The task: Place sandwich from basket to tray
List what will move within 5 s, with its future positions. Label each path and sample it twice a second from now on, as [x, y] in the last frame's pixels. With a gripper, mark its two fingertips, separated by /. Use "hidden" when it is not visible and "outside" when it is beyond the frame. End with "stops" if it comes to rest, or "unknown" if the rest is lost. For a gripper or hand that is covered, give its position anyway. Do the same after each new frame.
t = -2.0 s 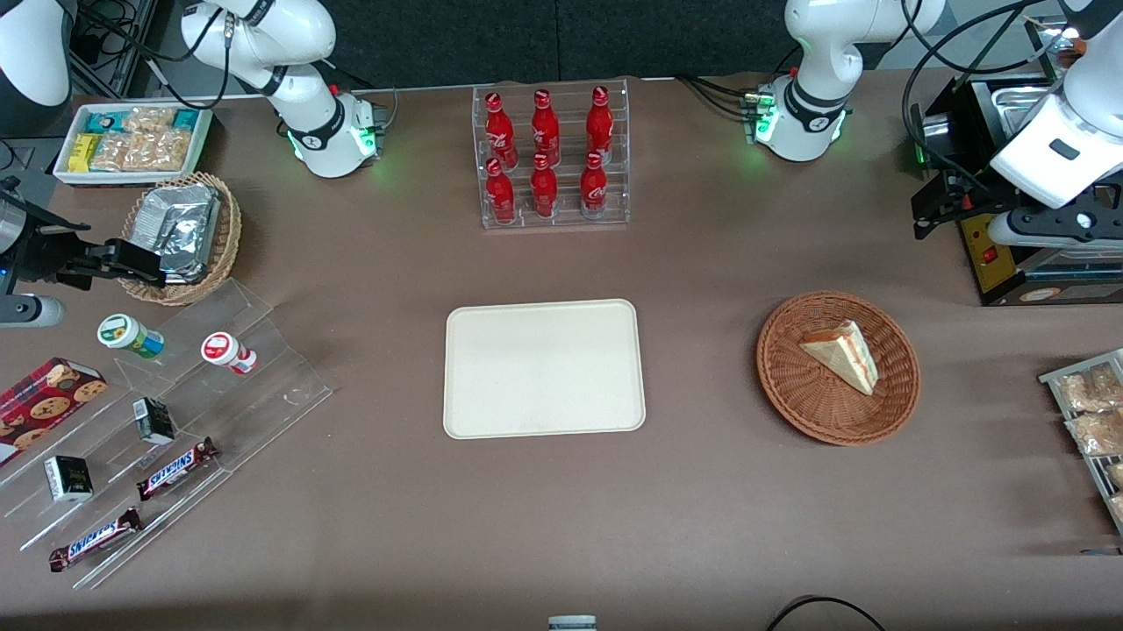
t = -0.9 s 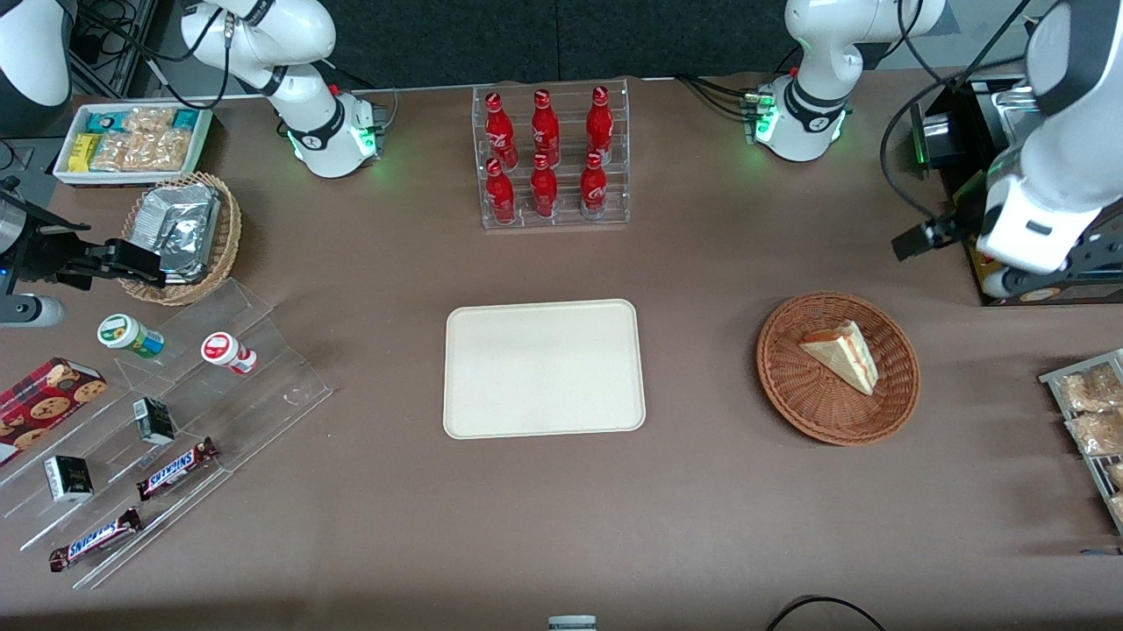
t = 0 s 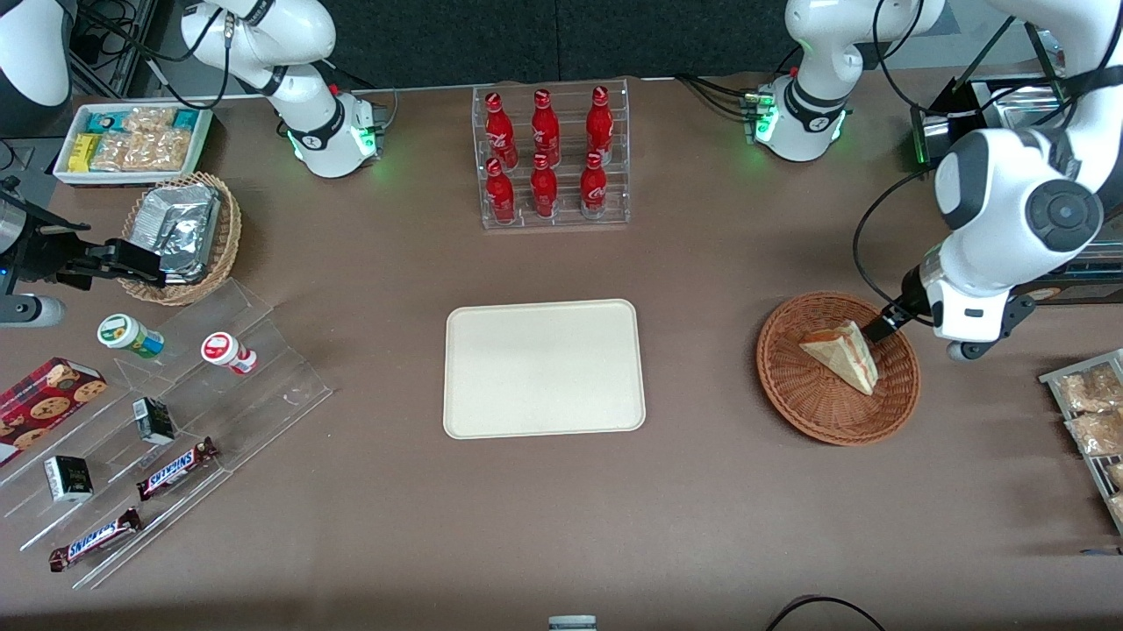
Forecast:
triangular sandwich: [844, 356] [844, 356] [844, 356] [844, 356] [847, 356] [835, 369] [769, 370] [672, 364] [576, 359] [541, 358] [542, 365]
gripper: [869, 332]/[907, 299] [852, 348]/[881, 311] [840, 347]/[869, 311] [831, 349]/[859, 315] [837, 345]/[848, 330] [842, 349]/[849, 342] [741, 342]/[749, 337] [639, 324]/[647, 322] [566, 326]/[575, 325] [540, 329]/[547, 329] [542, 343]/[549, 343]

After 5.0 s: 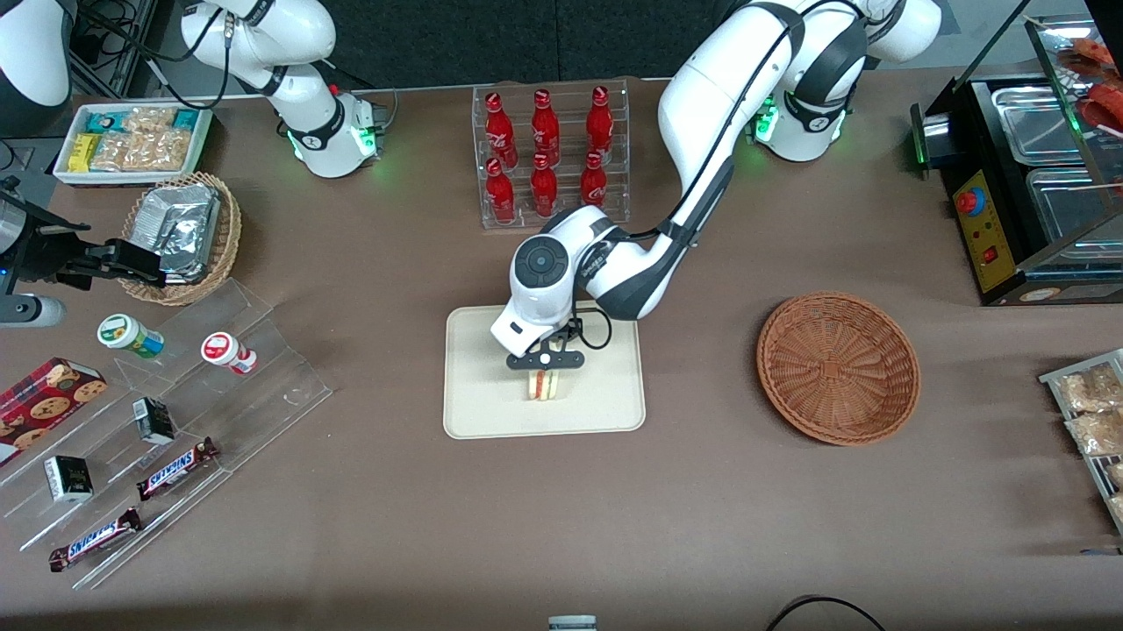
gripper: [542, 343]/[549, 343] [536, 346]/[558, 345] [534, 350]/[581, 346] [603, 352]/[655, 350] [692, 342]/[744, 343] [759, 324]/[812, 329] [836, 284]/[892, 290] [892, 235]/[959, 240] [913, 232]/[985, 236] stops

